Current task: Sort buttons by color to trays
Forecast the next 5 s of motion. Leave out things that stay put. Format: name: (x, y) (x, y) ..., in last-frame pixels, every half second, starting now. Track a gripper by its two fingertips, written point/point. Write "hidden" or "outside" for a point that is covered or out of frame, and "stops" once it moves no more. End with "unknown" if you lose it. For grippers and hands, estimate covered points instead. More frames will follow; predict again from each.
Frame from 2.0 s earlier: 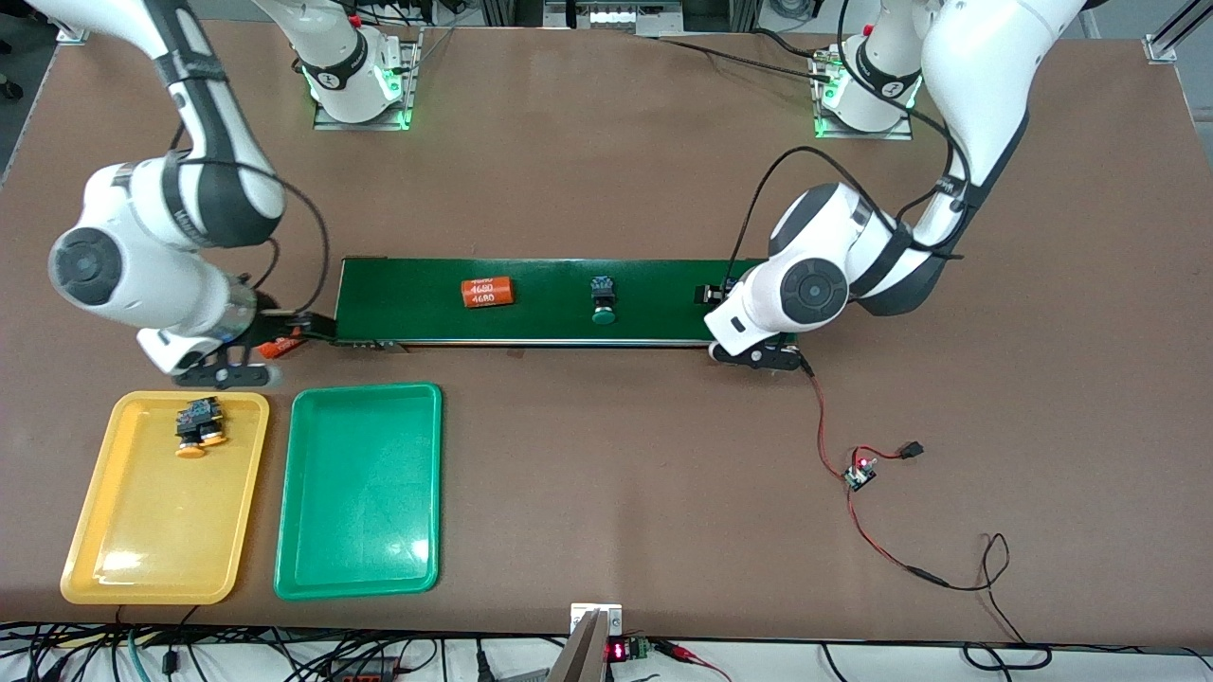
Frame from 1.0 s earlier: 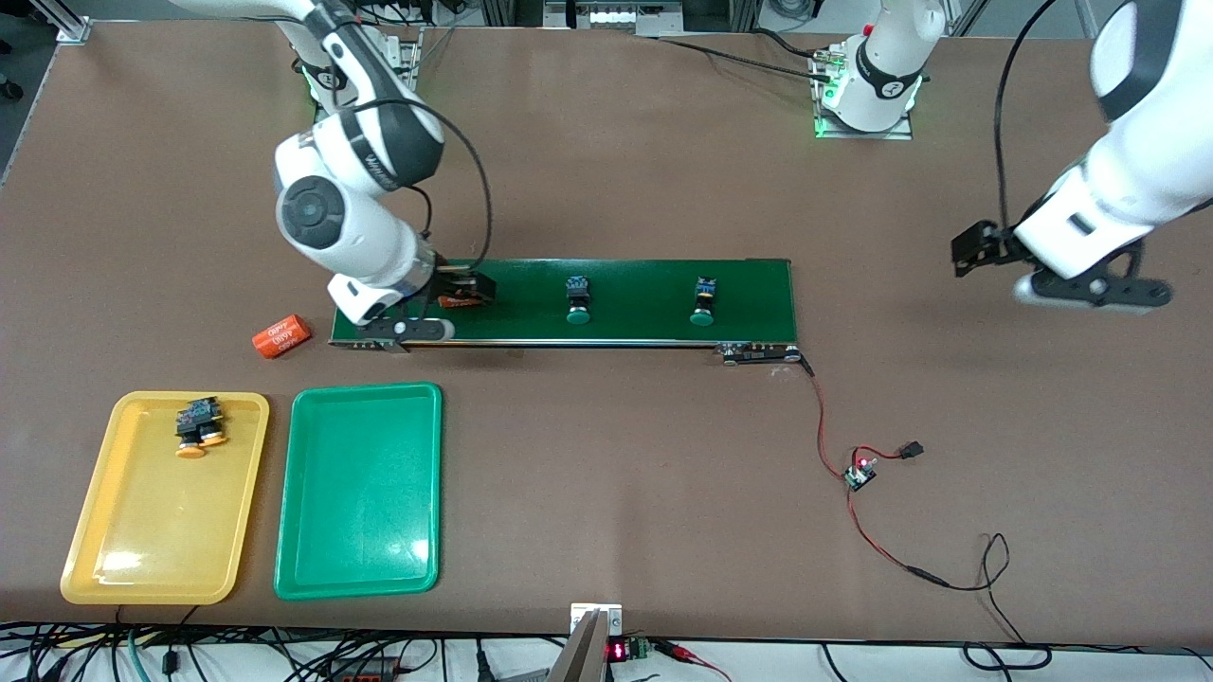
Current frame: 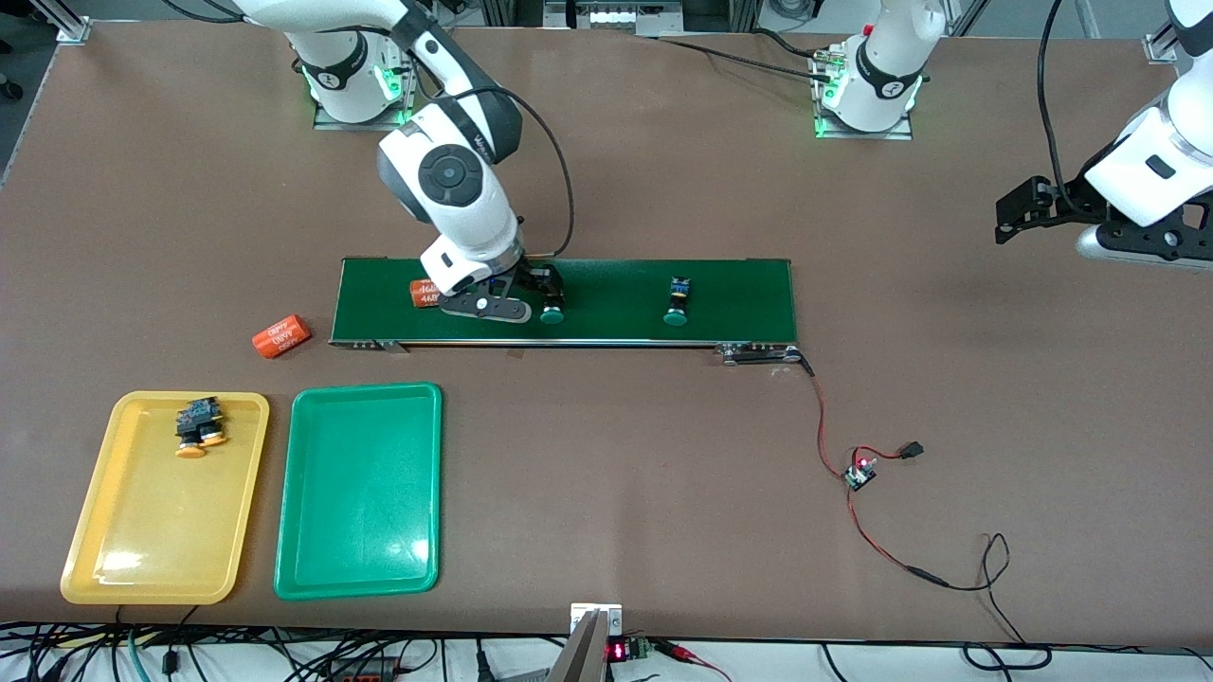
green push button with black body: (552, 299) (540, 299) (527, 300) (519, 301) hidden (357, 418) (337, 436) (342, 436) stops
green push button with black body: (677, 301) (665, 301) (652, 301) (639, 301) (627, 301) (614, 301) (601, 301) (588, 301) (577, 301) (565, 301) (554, 301)
orange cylinder with white print: (436, 292) (424, 292) (411, 292) (398, 292) (387, 291) (376, 290) (364, 290) (352, 290) (341, 290) (315, 328) (315, 337)
robot's right gripper: (491, 291)/(543, 298) (508, 293)/(557, 300) (513, 303)/(543, 307) (504, 319)/(522, 321) (431, 372)/(451, 374) (354, 434)/(373, 432) (336, 445)/(355, 443) (321, 444)/(349, 441) (312, 437)/(365, 433) (395, 353)/(448, 355) (454, 312)/(508, 313)

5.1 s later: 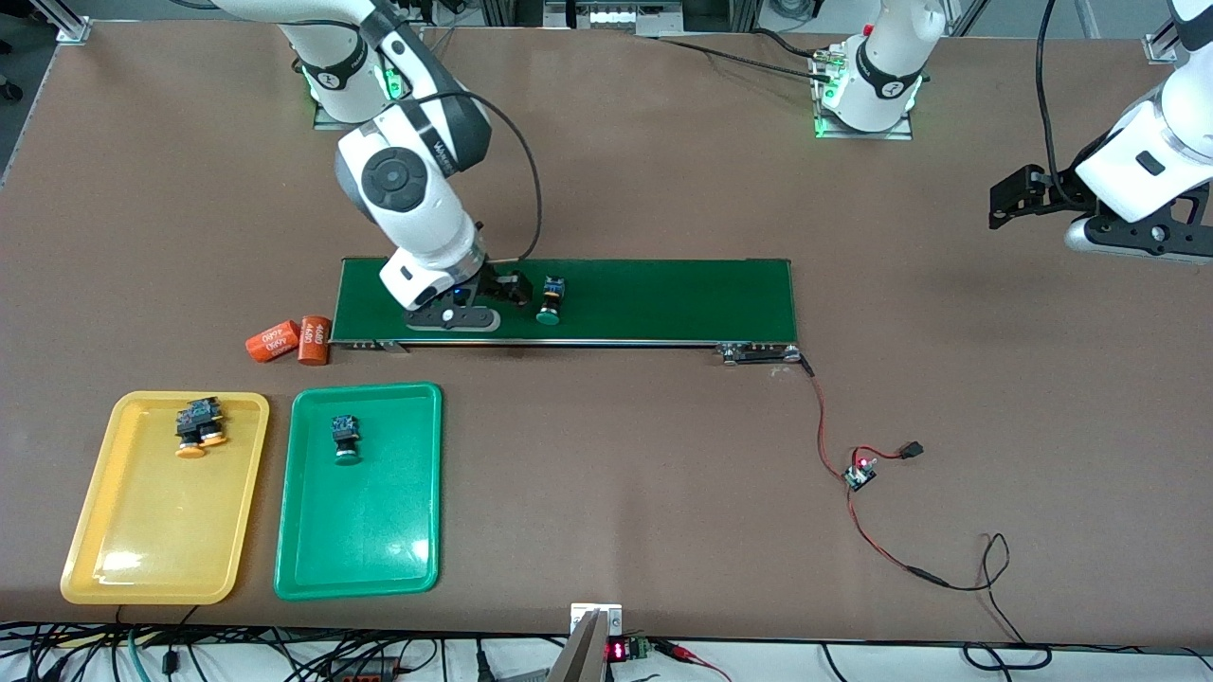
green push button with black body: (552, 301) (539, 301) (526, 301) (510, 308) (489, 330) (409, 385) (357, 431) (371, 449) (381, 462) stops
robot's left gripper: (993, 223)/(1068, 231) (993, 223)/(1068, 231) (1009, 238)/(1084, 244) (1010, 238)/(1085, 244) (1009, 234)/(1083, 240) (1008, 232)/(1083, 237) (1008, 231)/(1082, 236) (1007, 223)/(1081, 229) (1014, 227)/(1087, 231) stops
robot's right gripper: (465, 305)/(518, 307) (491, 281)/(543, 284) (493, 283)/(543, 286) (501, 294)/(526, 295) (484, 320)/(503, 320) (381, 395)/(401, 393) (347, 437)/(367, 435) (359, 449)/(379, 446) (335, 453)/(388, 445) (287, 408)/(348, 404) (118, 274)/(194, 278)

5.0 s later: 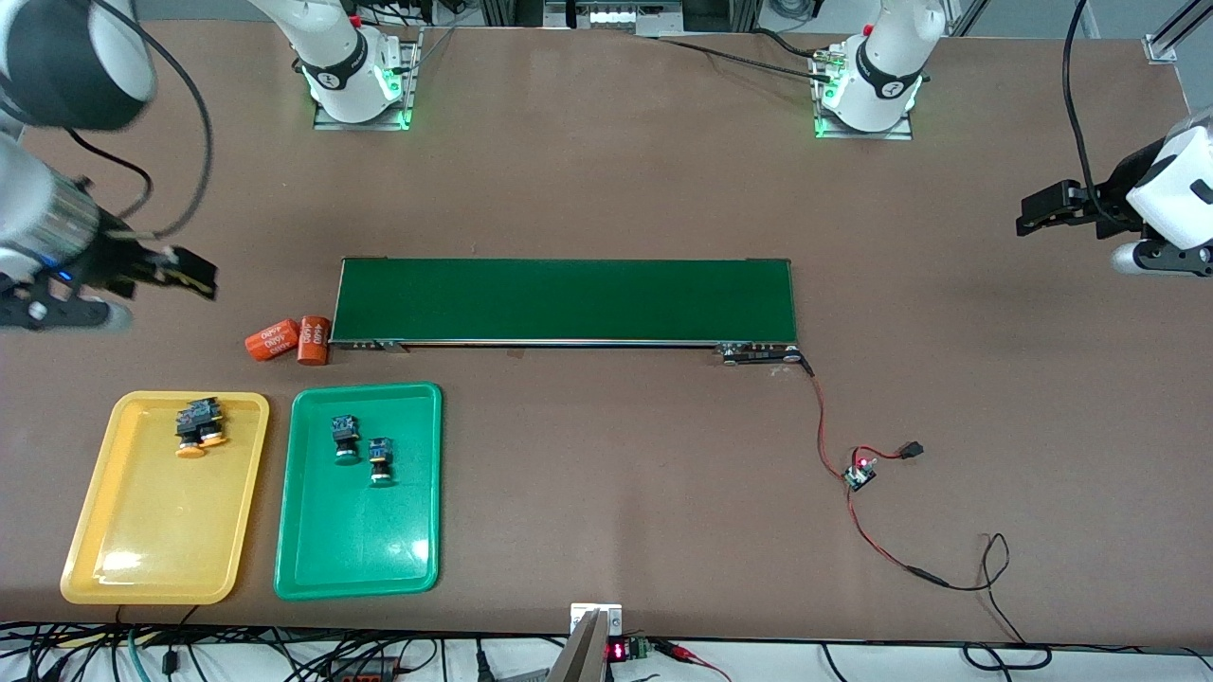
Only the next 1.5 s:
robot's right gripper: (130, 287)/(205, 290) (81, 218)/(159, 225) (79, 212)/(155, 220) (97, 233)/(169, 240)

